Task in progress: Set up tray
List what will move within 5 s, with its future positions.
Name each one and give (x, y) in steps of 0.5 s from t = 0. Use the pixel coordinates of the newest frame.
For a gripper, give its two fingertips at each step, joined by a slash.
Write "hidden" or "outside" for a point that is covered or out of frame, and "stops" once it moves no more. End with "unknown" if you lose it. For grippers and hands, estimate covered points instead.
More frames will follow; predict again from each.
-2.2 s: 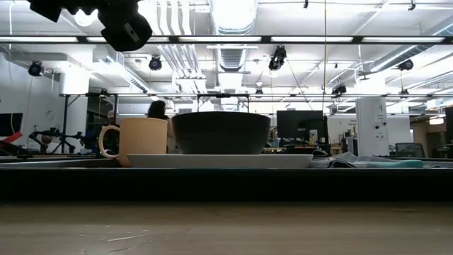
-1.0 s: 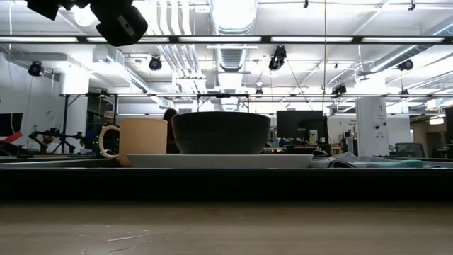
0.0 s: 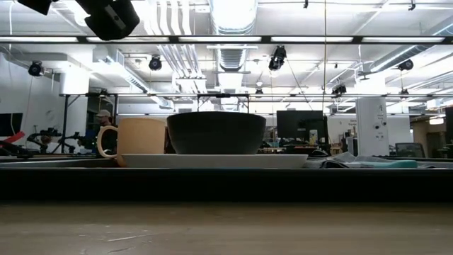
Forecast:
white plastic utensil: hidden hidden (364, 110) (355, 145) (353, 157) (352, 163) stops
robot's left gripper: outside outside outside outside outside outside outside outside (131, 15)/(126, 3) (107, 6)/outside (89, 15)/(78, 2)
robot's right gripper: outside outside (339, 102)/(339, 102) (342, 141)/(343, 141) (337, 155)/(337, 155) (337, 168)/(338, 168) (329, 141)/(337, 140) (346, 67)/(352, 68) (340, 86)/(345, 87) (354, 73)/(357, 75) (366, 41)/(367, 44)

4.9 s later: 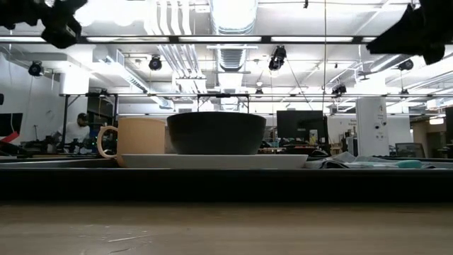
robot's left gripper: (89, 6)/outside (109, 55)/(105, 47) (115, 75)/(114, 69) (115, 75)/(114, 68) (115, 75)/(114, 69) (115, 75)/(114, 69) (115, 75)/(114, 69) (115, 74)/(112, 67) (115, 79)/(115, 73) (115, 78)/(115, 71) (116, 82)/(116, 76)
robot's right gripper: (367, 48)/(368, 51) (365, 38)/(366, 41) (372, 45)/(372, 47) (406, 36)/(403, 38) (409, 50)/(406, 53) (363, 64)/(361, 66) (350, 51)/(347, 53) (364, 39)/(361, 42) (356, 66)/(355, 68) (355, 69)/(354, 71) (355, 71)/(354, 73)

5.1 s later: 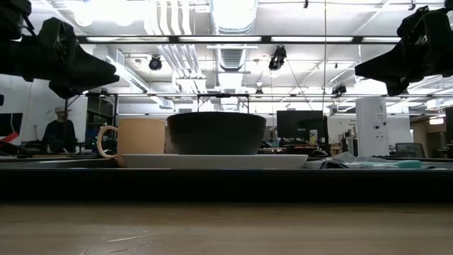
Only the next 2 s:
robot's left gripper: (116, 83)/(116, 78) (117, 90)/(117, 86) (117, 99)/(117, 95) (117, 107)/(117, 104) (117, 112)/(116, 110)

